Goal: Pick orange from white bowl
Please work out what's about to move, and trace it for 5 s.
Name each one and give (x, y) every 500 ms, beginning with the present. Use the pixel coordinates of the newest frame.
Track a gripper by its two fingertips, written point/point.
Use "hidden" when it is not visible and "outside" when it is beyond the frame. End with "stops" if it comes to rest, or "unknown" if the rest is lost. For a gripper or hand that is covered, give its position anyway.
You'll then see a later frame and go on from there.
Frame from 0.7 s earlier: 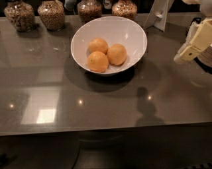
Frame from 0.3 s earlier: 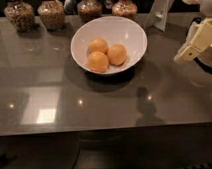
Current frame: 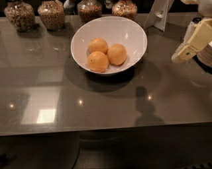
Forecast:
robot gripper: (174, 59)/(182, 1) (154, 57)/(164, 2) (139, 55)/(147, 4) (127, 53)/(133, 8) (119, 51)/(124, 13) (115, 49)/(117, 23) (113, 52)/(114, 32) (112, 58)/(112, 36) (114, 61)/(113, 38) (115, 64)/(114, 40) (117, 66)/(115, 43)

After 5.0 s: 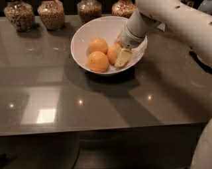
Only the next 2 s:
orange: (117, 54) (117, 54) (117, 55) (119, 54) (122, 51)
orange: (98, 47) (98, 47) (99, 47) (101, 48) (105, 50)
robot gripper: (117, 66)/(115, 43) (116, 65)/(115, 45) (116, 66)/(115, 46) (118, 66)/(118, 46) (122, 63)/(122, 42)

